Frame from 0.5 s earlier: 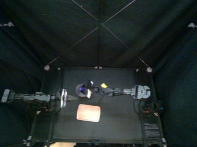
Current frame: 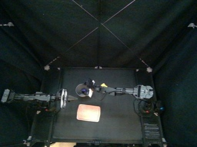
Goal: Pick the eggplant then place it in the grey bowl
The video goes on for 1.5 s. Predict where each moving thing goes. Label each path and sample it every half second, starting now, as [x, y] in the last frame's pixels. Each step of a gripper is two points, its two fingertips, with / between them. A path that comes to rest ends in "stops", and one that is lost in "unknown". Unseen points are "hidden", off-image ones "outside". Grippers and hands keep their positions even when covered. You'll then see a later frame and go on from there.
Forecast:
right gripper: [82, 88]/[80, 94] [99, 84]/[97, 91] [109, 90]/[108, 97] [119, 95]/[119, 103]

